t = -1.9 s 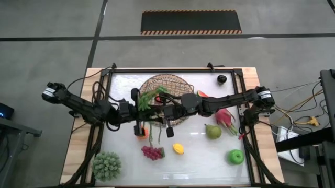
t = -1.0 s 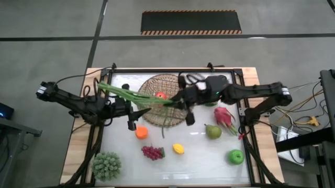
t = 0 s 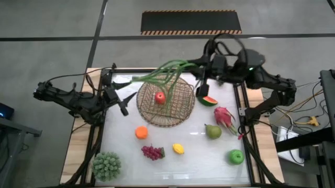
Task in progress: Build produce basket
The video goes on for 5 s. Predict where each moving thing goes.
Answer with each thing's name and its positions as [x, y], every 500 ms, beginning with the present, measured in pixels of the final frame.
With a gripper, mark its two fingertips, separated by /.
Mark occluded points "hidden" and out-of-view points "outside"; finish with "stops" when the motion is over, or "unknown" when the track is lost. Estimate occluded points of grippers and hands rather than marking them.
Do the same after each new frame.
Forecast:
bunch of green onions: [164, 78] [160, 58] [161, 41] [163, 55] [161, 86] [162, 98] [162, 103] [160, 104] [160, 106] stops
robot's left gripper: [132, 83]/[136, 91] [124, 80]/[129, 88] [127, 82]/[132, 90] [129, 84]/[134, 92] [133, 86]/[137, 94] [132, 85]/[136, 93] [134, 87]/[139, 95] [138, 91]/[142, 99] [139, 100]/[141, 107] [139, 98]/[139, 105] [134, 99]/[134, 106]
robot's right gripper: [180, 63]/[180, 63] [179, 38]/[179, 38] [176, 20]/[176, 20] [171, 44]/[171, 44] [164, 73]/[164, 73] [175, 96]/[175, 96] [172, 100]/[173, 100] [173, 100]/[173, 98] [174, 105]/[174, 100] [179, 103]/[179, 96] [184, 99]/[184, 95]

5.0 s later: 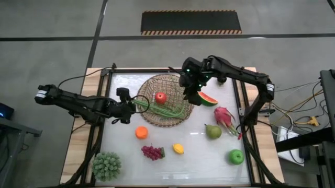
bunch of green onions: [161, 108] [163, 107] [165, 106] [167, 105] [169, 105] [170, 103] [170, 103] stops
robot's left gripper: [134, 99]/[134, 106] [132, 97]/[133, 104] [139, 97]/[139, 98] [149, 102]/[149, 102] [148, 97]/[148, 97] [147, 91]/[146, 92] [150, 92]/[150, 92] [151, 87]/[151, 93] [152, 87]/[151, 94] [168, 108]/[167, 115] [166, 107]/[166, 115]
robot's right gripper: [184, 99]/[184, 95] [187, 105]/[187, 104] [188, 115]/[188, 114] [186, 120]/[186, 119] [182, 111]/[182, 110] [181, 111]/[181, 110] [184, 119]/[183, 117] [186, 126]/[186, 124] [188, 129]/[188, 127] [189, 126]/[189, 124] [188, 125]/[188, 121]

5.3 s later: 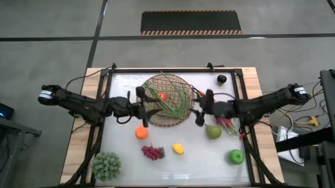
watermelon slice: [207, 99] [207, 99] [207, 99] [207, 99] [206, 99] [207, 95] [203, 79] [184, 82] [178, 89] [176, 95] [174, 101]
robot's left gripper: [161, 101]/[162, 108] [153, 87]/[155, 94] stops
robot's right gripper: [188, 108]/[191, 101] [203, 101]/[206, 94] [203, 100]/[205, 94] [203, 102]/[206, 96] [203, 103]/[205, 99] [205, 101]/[206, 100] [205, 81]/[206, 80] [184, 85]/[185, 83] [176, 96]/[177, 94] [175, 99]/[176, 93] [178, 99]/[179, 92]

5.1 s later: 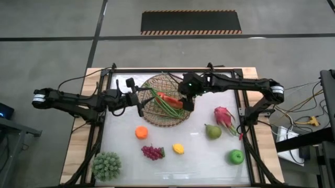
orange: [141, 133] [141, 133] [141, 133] [141, 133] [141, 133] [143, 133] [144, 132] [147, 127] [150, 121] [153, 119] [155, 118]
robot's left gripper: [152, 89]/[154, 96] [155, 98]/[157, 106] [149, 118]/[149, 125] [139, 128]/[139, 135] [140, 126]/[140, 136] [141, 128]/[140, 138] [142, 129]/[142, 137] [146, 115]/[146, 124] [150, 114]/[150, 125] [147, 115]/[147, 126] [151, 112]/[152, 123]
robot's right gripper: [178, 100]/[179, 94] [184, 111]/[183, 104] [187, 115]/[186, 107] [187, 115]/[186, 108] [187, 116]/[186, 108] [187, 116]/[186, 108] [187, 116]/[186, 108] [185, 115]/[185, 108] [179, 114]/[178, 105] [165, 118]/[164, 103] [160, 124]/[157, 109]

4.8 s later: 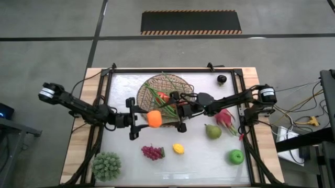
orange: [154, 119] [156, 117] [157, 114] [163, 107] [176, 104] [181, 104] [181, 106] [181, 108] stops
robot's left gripper: [149, 114]/[150, 125] [152, 111]/[153, 122] [152, 107]/[154, 120] [150, 100]/[154, 113] [147, 95]/[153, 108] stops
robot's right gripper: [162, 123]/[159, 108] [160, 123]/[156, 110] [159, 121]/[156, 110] [166, 110]/[164, 100] [180, 105]/[181, 96] [182, 111]/[182, 104] [182, 112]/[183, 102] [182, 106]/[182, 97] [184, 92]/[188, 82] [200, 78]/[208, 72] [215, 77]/[224, 73]

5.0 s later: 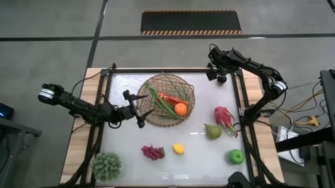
dark mangosteen: [222, 79] [222, 79] [222, 80] [221, 80] [215, 79] [196, 87] [177, 99] [174, 103] [173, 103] [172, 102] [168, 98]
robot's left gripper: [148, 96]/[154, 109] [148, 96]/[154, 109] [148, 96]/[154, 109] [148, 96]/[154, 109] [148, 96]/[154, 108] [157, 102]/[161, 115] [167, 101]/[171, 113] [171, 99]/[174, 109] [171, 99]/[174, 108] [170, 98]/[173, 107] [165, 95]/[168, 103]
robot's right gripper: [215, 77]/[224, 73] [216, 76]/[225, 76] [217, 82]/[227, 82] [217, 81]/[224, 81] [207, 77]/[214, 76] [191, 86]/[194, 82] [176, 104]/[175, 100] [172, 108]/[171, 104] [171, 108]/[171, 103] [173, 105]/[172, 98] [181, 106]/[179, 93]

